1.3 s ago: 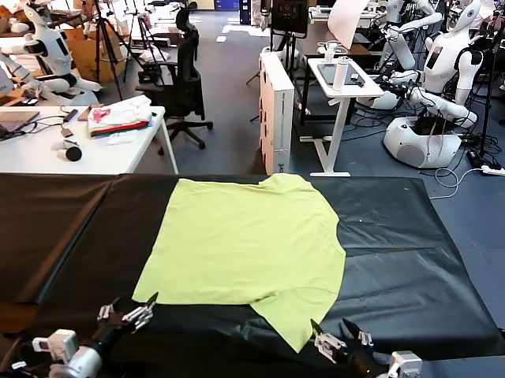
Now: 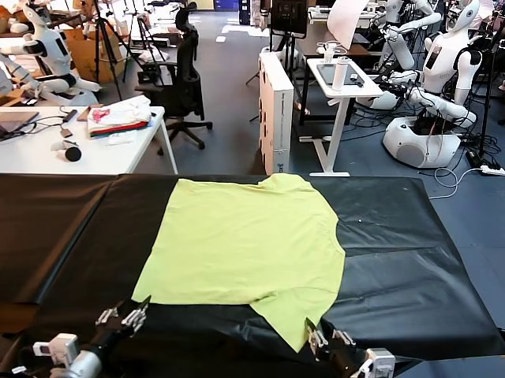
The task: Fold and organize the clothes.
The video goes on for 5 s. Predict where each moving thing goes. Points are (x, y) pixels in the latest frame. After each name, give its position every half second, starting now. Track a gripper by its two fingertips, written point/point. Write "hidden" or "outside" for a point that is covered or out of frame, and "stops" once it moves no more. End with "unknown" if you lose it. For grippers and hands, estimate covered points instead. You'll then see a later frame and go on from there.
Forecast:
lime green T-shirt: (251, 250) (252, 251) (254, 253) (255, 254) (254, 245) (253, 236) (252, 231) stops
robot's left gripper: (136, 296)/(150, 296) (141, 301)/(144, 301) (135, 305)/(138, 305) (143, 271)/(146, 271) (147, 250)/(149, 250) (152, 243)/(155, 242) (152, 240)/(154, 239) (145, 239)/(163, 237) (143, 259)/(171, 256) (145, 266)/(173, 263) (153, 265)/(165, 264)
robot's right gripper: (314, 323)/(311, 323) (329, 341)/(326, 341) (325, 304)/(322, 304) (325, 265)/(323, 265) (328, 246)/(326, 246) (325, 237)/(322, 237) (322, 231)/(320, 231) (340, 236)/(312, 238) (349, 256)/(320, 263) (350, 271)/(321, 278) (342, 275)/(331, 278)

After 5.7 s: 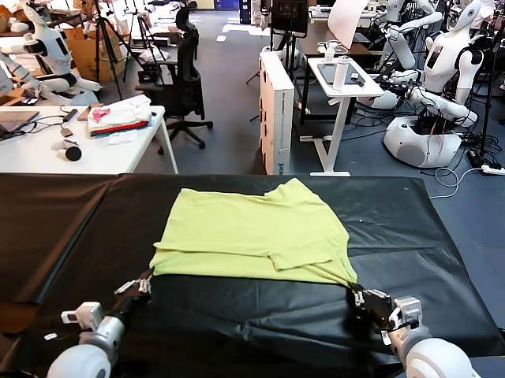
lime green T-shirt: (254, 235) (257, 248) (257, 249) stops
robot's left gripper: (152, 267)/(155, 267) (150, 285)/(153, 285) (125, 295)/(157, 295) (138, 253)/(166, 248) (158, 216)/(182, 211) (169, 201)/(191, 199) (173, 198)/(194, 195) (172, 200)/(194, 197) (175, 200)/(192, 198) (182, 200)/(188, 199) (179, 198)/(181, 198)
robot's right gripper: (357, 290)/(354, 290) (359, 296)/(351, 298) (368, 272)/(336, 278) (354, 219)/(325, 224) (337, 194)/(312, 196) (336, 195)/(312, 197) (332, 196)/(308, 198) (327, 200)/(304, 202) (322, 203)/(307, 204) (314, 203)/(312, 203) (317, 193)/(315, 193)

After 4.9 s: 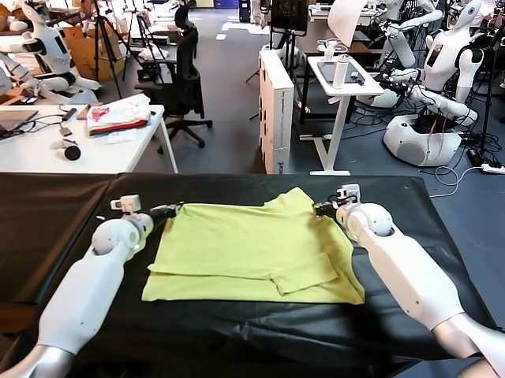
lime green T-shirt: (256, 252) (255, 254) (253, 259) (252, 268) stops
robot's left gripper: (181, 199)/(183, 199) (175, 199)/(177, 199) (170, 217)/(172, 217) (169, 240)/(172, 240) (167, 250)/(170, 250) (161, 257)/(169, 256) (141, 246)/(167, 243) (148, 236)/(173, 231) (155, 240)/(179, 235) (158, 241)/(177, 237) (166, 239)/(168, 238)
robot's right gripper: (315, 194)/(313, 194) (323, 199)/(321, 199) (330, 224)/(327, 224) (333, 248)/(330, 249) (334, 258)/(332, 258) (342, 256)/(326, 260) (351, 227)/(324, 231) (357, 229)/(330, 228) (354, 235)/(329, 234) (341, 237)/(338, 237) (341, 236)/(339, 236)

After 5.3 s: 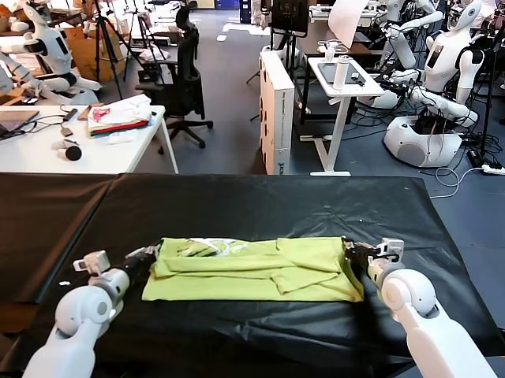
lime green T-shirt: (254, 269) (253, 269) (253, 269) (253, 269) (253, 269) (253, 269) (253, 269) (253, 269) (254, 268) (253, 268) (225, 269)
robot's left gripper: (164, 238)/(166, 238) (160, 239)/(163, 239) (157, 242)/(160, 242) (140, 243)/(164, 237) (130, 255)/(150, 248) (142, 267)/(161, 262) (151, 272)/(169, 265) (159, 272)/(176, 267) (163, 272)/(179, 266) (171, 268)/(173, 267) (139, 263)/(142, 263)
robot's right gripper: (344, 236)/(342, 236) (344, 238)/(342, 237) (342, 237)/(339, 237) (356, 211)/(329, 213) (374, 206)/(343, 217) (377, 216)/(346, 226) (376, 216)/(345, 226) (373, 218)/(342, 227) (371, 219)/(341, 229) (370, 218)/(339, 228) (382, 215)/(350, 220)

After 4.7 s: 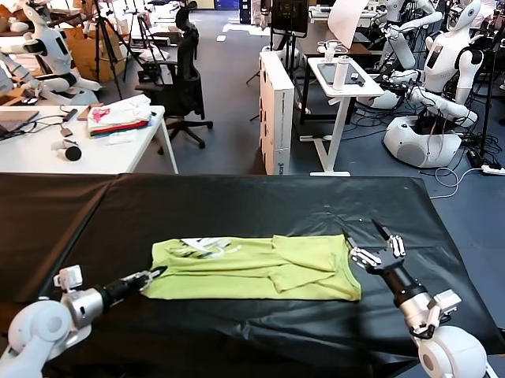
lime green T-shirt: (251, 268) (212, 269) (199, 268) (226, 269) (232, 269) stops
robot's left gripper: (165, 266)/(168, 266) (113, 254)/(116, 254) (135, 250)/(138, 250) (212, 256)/(214, 256) (247, 262)/(249, 262) (256, 263)/(258, 263) (258, 269)/(265, 267) (265, 268)/(286, 263) (214, 247)/(237, 245) (203, 253)/(228, 251) (195, 255)/(220, 252)
robot's right gripper: (373, 216)/(342, 224) (388, 218)/(355, 223) (394, 231)/(360, 235) (403, 245)/(368, 248) (403, 247)/(368, 249) (399, 248)/(365, 250) (392, 247)/(358, 251) (362, 243)/(331, 253) (308, 249)/(281, 266) (280, 253)/(254, 271) (311, 243)/(283, 257)

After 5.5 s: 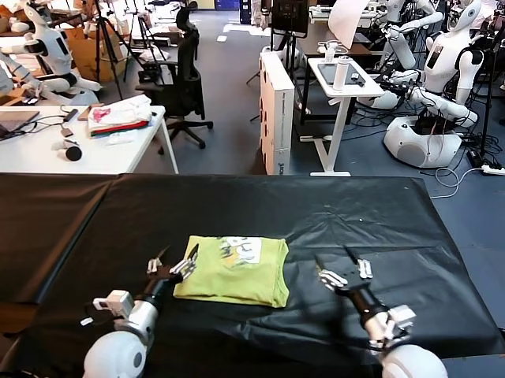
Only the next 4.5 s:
lime green T-shirt: (234, 270) (234, 270) (234, 270) (230, 270) (186, 267) (132, 258) (174, 253) (206, 259) (211, 261) (211, 261)
robot's left gripper: (174, 246)/(201, 245) (177, 257)/(199, 251) (185, 260)/(197, 256) (190, 255)/(192, 254) (140, 244)/(143, 243) (82, 223)/(86, 222) (203, 230)/(206, 229) (244, 246)/(265, 243) (204, 236)/(232, 235) (190, 238)/(218, 238)
robot's right gripper: (349, 245)/(318, 251) (376, 240)/(342, 246) (377, 239)/(342, 244) (378, 239)/(343, 243) (370, 240)/(337, 244) (365, 243)/(333, 248) (374, 250)/(339, 254) (346, 257)/(315, 263) (294, 262)/(268, 262) (270, 263)/(245, 263)

